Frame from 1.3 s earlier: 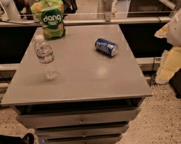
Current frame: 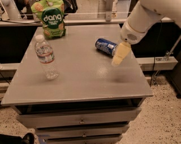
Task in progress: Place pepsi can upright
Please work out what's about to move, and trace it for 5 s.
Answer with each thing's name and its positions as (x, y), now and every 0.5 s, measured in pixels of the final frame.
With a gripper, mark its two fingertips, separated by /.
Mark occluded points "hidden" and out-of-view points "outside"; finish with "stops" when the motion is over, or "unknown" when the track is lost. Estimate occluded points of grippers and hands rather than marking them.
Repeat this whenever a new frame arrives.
blue pepsi can: (107, 47) (107, 47) (107, 47) (107, 47) (108, 46) (108, 46) (109, 44) (110, 40) (109, 35) (112, 35) (114, 35)
robot gripper: (114, 65)/(122, 34) (101, 60)/(109, 33) (94, 55)/(104, 32) (95, 55)/(105, 33) (96, 55)/(106, 35) (97, 53)/(106, 36) (100, 48)/(106, 38) (99, 43)/(106, 32) (99, 36)/(104, 27) (102, 34)/(106, 25) (104, 32)/(108, 24)

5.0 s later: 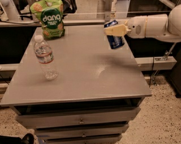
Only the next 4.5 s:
blue pepsi can: (114, 35) (113, 40) (111, 39) (107, 43) (103, 46) (100, 49) (101, 52) (102, 54) (103, 55) (105, 57)
robot gripper: (104, 32)/(108, 24) (104, 36)/(107, 29) (102, 35)/(105, 28) (98, 39)/(102, 32) (94, 43)/(99, 36) (92, 46)/(98, 39) (93, 49)/(99, 41) (95, 52)/(101, 44) (95, 53)/(101, 45) (96, 61)/(105, 46)

